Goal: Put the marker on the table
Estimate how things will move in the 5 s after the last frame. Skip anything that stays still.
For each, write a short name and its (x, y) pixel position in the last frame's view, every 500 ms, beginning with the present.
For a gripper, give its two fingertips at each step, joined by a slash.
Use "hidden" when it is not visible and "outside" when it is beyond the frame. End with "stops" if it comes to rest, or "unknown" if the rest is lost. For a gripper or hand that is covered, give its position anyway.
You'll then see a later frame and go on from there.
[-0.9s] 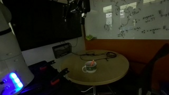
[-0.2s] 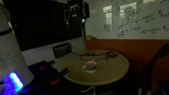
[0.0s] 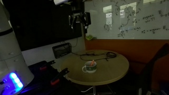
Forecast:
gripper: (86, 33)/(75, 33) (90, 44)/(81, 43) (93, 52)/(85, 51) (94, 53)/(86, 52) (91, 56)/(84, 55) (93, 60)/(86, 59) (94, 63)/(87, 62) (93, 65)/(88, 64) (93, 66)/(90, 65) (93, 66)/(92, 65) (94, 63)/(92, 62)

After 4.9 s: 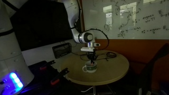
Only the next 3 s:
orange marker: (92, 64) (92, 59) (84, 55) (80, 58) (80, 62) (83, 64) (83, 64)
gripper: (94, 63)/(92, 63) (93, 57)/(92, 57) (87, 54)/(85, 54) (81, 57)/(80, 56) (81, 61)/(80, 61) (84, 62)/(82, 61) (87, 59)/(81, 58)

